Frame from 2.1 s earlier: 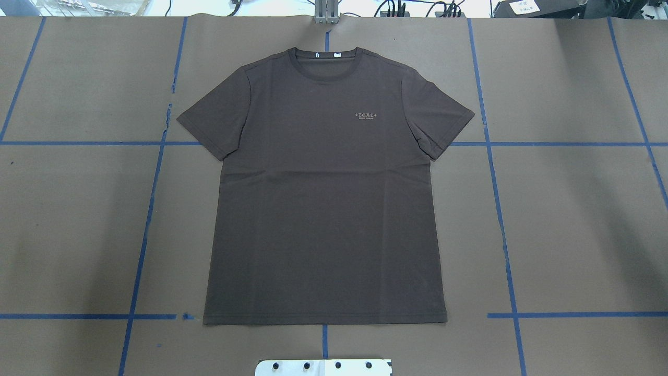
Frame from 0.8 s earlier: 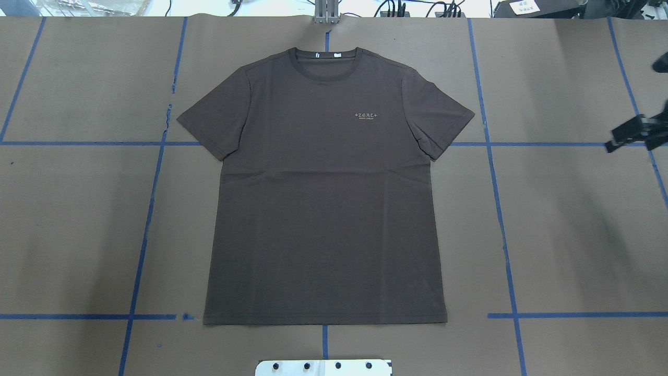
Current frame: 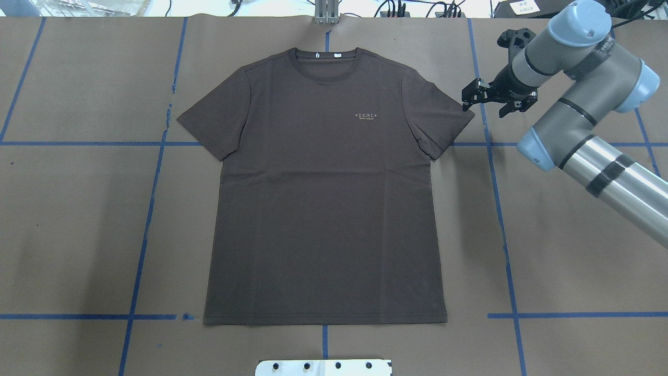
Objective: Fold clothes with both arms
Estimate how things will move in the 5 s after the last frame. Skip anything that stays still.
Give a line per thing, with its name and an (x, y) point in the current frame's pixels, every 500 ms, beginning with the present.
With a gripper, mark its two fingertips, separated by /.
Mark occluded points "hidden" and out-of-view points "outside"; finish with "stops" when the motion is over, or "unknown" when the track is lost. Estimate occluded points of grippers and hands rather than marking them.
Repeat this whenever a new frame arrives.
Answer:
robot's left gripper: outside outside outside outside outside outside outside outside (86, 116)/(119, 114) (147, 115)/(179, 109) (171, 125)/(200, 119)
robot's right gripper: (465, 109)/(499, 115) (457, 107)/(486, 113) (458, 109)/(484, 114) (460, 111)/(481, 115) (465, 114)/(466, 115) (427, 104)/(428, 104) (374, 101)/(375, 101) (348, 90)/(367, 94) (377, 77)/(412, 89) (407, 70)/(442, 83) (409, 69)/(443, 83)

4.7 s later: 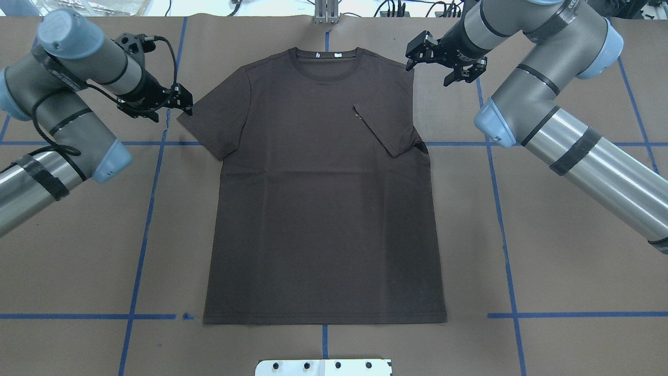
robot's left gripper: (161, 120)/(192, 114) (174, 125)/(199, 121) (187, 120)/(201, 118) (208, 109)/(209, 109) (253, 103)/(254, 103) (270, 101)/(284, 95) (270, 145)/(299, 133) (271, 170)/(301, 156) (272, 176)/(302, 162) stops
robot's right gripper: (408, 69)/(443, 83) (409, 70)/(444, 83) (410, 72)/(444, 85) (413, 74)/(448, 87) (417, 77)/(451, 90) (416, 90)/(450, 103) (412, 165)/(446, 181) (433, 253)/(465, 273) (433, 288)/(466, 311) (427, 305)/(458, 327) (425, 308)/(447, 323)

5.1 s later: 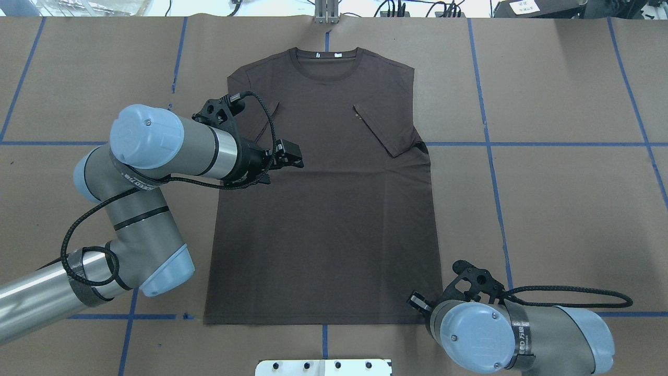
robot's right gripper: (426, 308)/(447, 322) (428, 304)/(449, 319) (438, 309)/(441, 311) (440, 308)/(440, 308) (437, 305)/(446, 311) (425, 300)/(455, 321) (423, 298)/(457, 323) (429, 303)/(450, 319) (440, 312)/(440, 312) (443, 308)/(443, 308) (430, 296)/(437, 301)

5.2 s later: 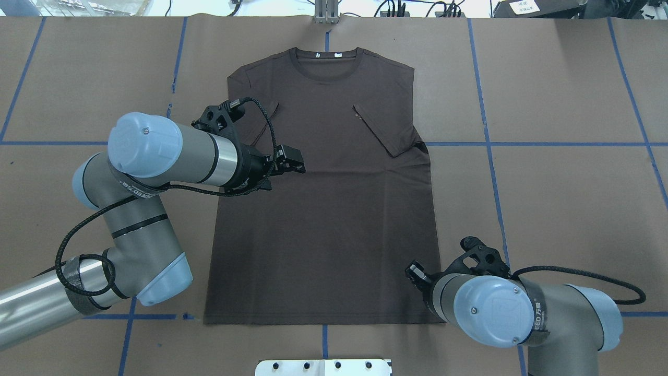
robot's left gripper: (274, 185)/(304, 169) (274, 185)/(305, 169) (276, 186)/(307, 170) (273, 189)/(304, 172) (271, 191)/(302, 175) (272, 193)/(302, 176) (272, 193)/(303, 176) (272, 193)/(303, 177) (273, 193)/(304, 176) (263, 211)/(294, 193) (221, 295)/(252, 279)
robot's right gripper: (419, 283)/(433, 296) (428, 280)/(445, 298) (420, 301)/(446, 323) (421, 304)/(447, 326) (425, 297)/(448, 315) (430, 297)/(445, 309) (434, 297)/(457, 316) (431, 302)/(455, 321) (438, 310)/(445, 316) (438, 316)/(439, 317) (436, 317)/(437, 318)

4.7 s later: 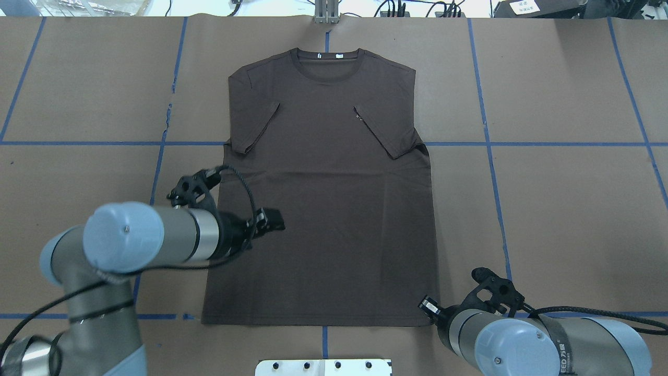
dark brown T-shirt: (324, 194) (324, 194) (324, 194) (324, 194) (324, 194) (324, 196) (324, 208) (323, 210) (322, 177) (321, 153) (319, 145)
robot's left gripper: (252, 244)/(282, 227) (207, 308)/(237, 293) (196, 313)/(224, 299) (197, 321)/(224, 308) (200, 327)/(224, 316) (212, 325)/(214, 324) (219, 348)/(219, 348) (220, 331)/(220, 331) (216, 212)/(216, 212) (216, 134)/(216, 134) (212, 103)/(213, 103)
robot's right gripper: (437, 317)/(438, 318) (436, 317)/(437, 317) (437, 315)/(438, 316) (437, 315)/(438, 316) (437, 315)/(438, 316) (437, 315)/(438, 316) (440, 328)/(441, 329) (440, 289)/(441, 290) (429, 180)/(430, 181) (420, 119)/(421, 120) (414, 99)/(415, 99)

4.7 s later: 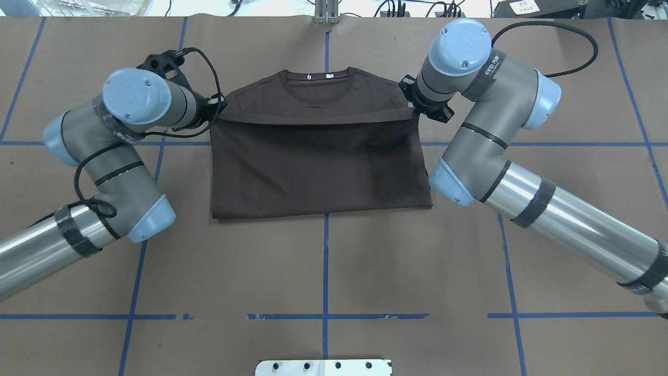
dark brown T-shirt: (320, 147) (318, 143) (316, 139) (315, 138) (315, 138) (315, 138) (315, 138) (315, 138) (331, 174) (350, 217) (369, 260)
robot's left gripper: (215, 118)/(215, 117) (209, 101)/(211, 100) (211, 96)/(220, 91) (210, 86)/(220, 80) (203, 85)/(213, 79) (202, 85)/(212, 79) (198, 87)/(209, 81) (197, 88)/(208, 82) (209, 95)/(219, 88) (245, 125)/(255, 118) (251, 169)/(262, 160)
robot's right gripper: (418, 111)/(419, 112) (414, 92)/(414, 93) (402, 81)/(412, 89) (400, 100)/(417, 115) (416, 170)/(434, 188) (413, 192)/(431, 209) (416, 190)/(427, 201) (418, 190)/(420, 192) (424, 256)/(425, 256) outside (428, 325)/(467, 351)

